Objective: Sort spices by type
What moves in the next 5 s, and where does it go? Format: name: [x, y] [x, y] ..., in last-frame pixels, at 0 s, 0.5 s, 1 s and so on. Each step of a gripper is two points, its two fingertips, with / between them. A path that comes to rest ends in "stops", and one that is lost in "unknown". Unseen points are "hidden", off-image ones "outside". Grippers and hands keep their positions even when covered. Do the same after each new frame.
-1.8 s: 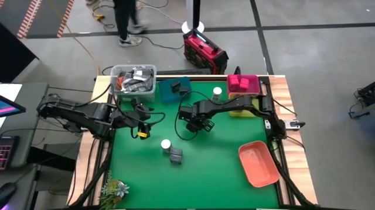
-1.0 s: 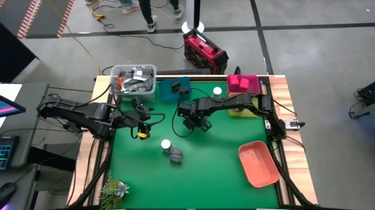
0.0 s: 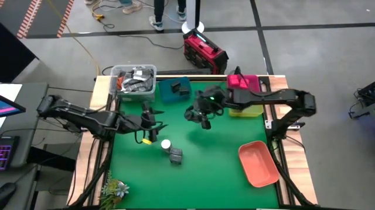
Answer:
black-capped spice jar: [190, 116] [187, 117] [186, 116] [186, 115] [185, 116] [184, 117] [183, 118] [185, 116] [188, 113] [216, 104] [239, 100]
robot's left gripper: [165, 112]/[168, 124] [180, 111]/[182, 121] [188, 110]/[190, 121] [189, 112]/[190, 117] [188, 116]/[189, 121] [187, 117]/[188, 123] [187, 118]/[187, 124] [187, 118]/[187, 124] [184, 111]/[186, 123] [176, 114]/[178, 127] [175, 114]/[177, 127]
robot's right gripper: [188, 120]/[186, 112] [185, 118]/[186, 109] [183, 118]/[185, 108] [183, 118]/[185, 108] [186, 120]/[187, 109] [184, 119]/[186, 108] [177, 122]/[178, 111] [176, 120]/[177, 111] [181, 115]/[182, 106] [209, 104]/[214, 96] [234, 98]/[241, 93]

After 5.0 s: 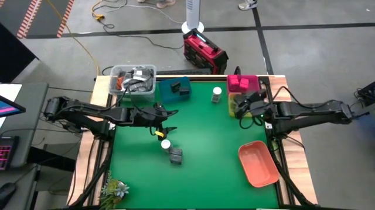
black-capped spice jar: [239, 100] [247, 101] stops
robot's left gripper: [175, 114]/[177, 127] [175, 114]/[177, 127] [175, 114]/[177, 127] [175, 114]/[177, 127] [175, 114]/[177, 127] [177, 117]/[177, 131] [177, 135]/[173, 149] [172, 128]/[170, 143] [165, 118]/[165, 133] stops
robot's right gripper: [234, 98]/[241, 93] [247, 93]/[255, 88] [247, 92]/[255, 90] [246, 95]/[254, 93] [244, 94]/[253, 93] [239, 85]/[249, 81] [219, 108]/[225, 100] [213, 103]/[219, 95] [214, 92]/[219, 85] [212, 95]/[215, 87] [214, 98]/[217, 91]

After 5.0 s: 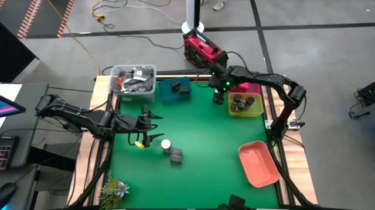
salmon plastic tray: [258, 164] [258, 164] [258, 164] [259, 164] [259, 164] [259, 165] [256, 169] [253, 171] [252, 164] [249, 160] [248, 159]
robot's right gripper: [214, 98]/[217, 91] [216, 99]/[218, 93] [213, 114]/[214, 106] [217, 141]/[217, 132] [227, 158]/[228, 149] [235, 153]/[239, 144] [236, 154]/[241, 145] [250, 169]/[256, 161] [246, 156]/[251, 148] [237, 152]/[240, 143] [237, 150]/[243, 142]

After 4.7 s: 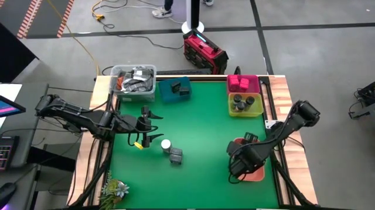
white-capped spice jar: hidden hidden [247, 158] hidden hidden hidden hidden hidden hidden hidden [226, 148]
robot's left gripper: [163, 119]/[164, 134] [163, 119]/[163, 134] [162, 120]/[163, 134] [160, 122]/[160, 137] [163, 118]/[163, 133] [165, 108]/[166, 123] [164, 107]/[166, 122] [164, 107]/[166, 122] [164, 108]/[166, 122] [179, 120]/[178, 134] [201, 133]/[197, 147]
robot's right gripper: [238, 153]/[242, 145] [236, 149]/[242, 140] [235, 147]/[241, 137] [239, 154]/[244, 144] [246, 164]/[254, 157] [252, 161]/[247, 151] [254, 156]/[247, 148] [252, 158]/[244, 151] [250, 158]/[244, 151] [243, 146]/[240, 137] [222, 144]/[223, 135]

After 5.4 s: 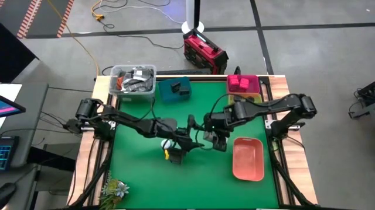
white-capped spice jar: [212, 138] [208, 139] [207, 140] [208, 141] [206, 139] [199, 134] [192, 128] [188, 125] [187, 125] [186, 125] [192, 125]
robot's left gripper: [208, 132]/[205, 145] [208, 135]/[203, 146] [207, 138]/[204, 145] [206, 140]/[203, 146] [204, 132]/[202, 139] [191, 118]/[191, 126] [185, 120]/[183, 128] [184, 122]/[180, 130] [184, 122]/[180, 129] [184, 120]/[180, 129] [182, 108]/[177, 119]
robot's right gripper: [214, 144]/[215, 135] [210, 146]/[211, 138] [208, 146]/[209, 138] [206, 144]/[207, 135] [213, 144]/[215, 134] [209, 134]/[210, 120] [197, 134]/[197, 124] [196, 131]/[195, 123] [192, 128]/[191, 121] [191, 129]/[190, 123] [193, 129]/[193, 122]

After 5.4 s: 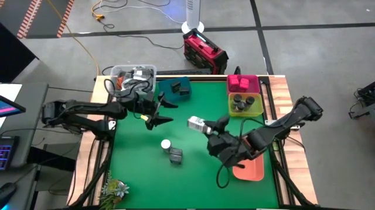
white-capped spice jar: [199, 125] [214, 135] [241, 140] [245, 150] [246, 151] [247, 151] stops
robot's left gripper: [178, 107]/[173, 119] [175, 104]/[172, 116] [175, 108]/[173, 120] [175, 109]/[173, 120] [175, 108]/[173, 120] [175, 108]/[173, 120] [175, 109]/[173, 121] [175, 109]/[173, 121] [175, 112]/[172, 125] [176, 112]/[173, 125] [170, 126]/[166, 140]
robot's right gripper: [202, 129]/[204, 121] [217, 141]/[218, 131] [243, 144]/[247, 136] [251, 155]/[254, 147] [252, 152]/[257, 145] [250, 153]/[255, 145] [244, 152]/[249, 144] [246, 153]/[251, 145] [247, 154]/[252, 145] [247, 148]/[255, 138] [221, 131]/[227, 121]

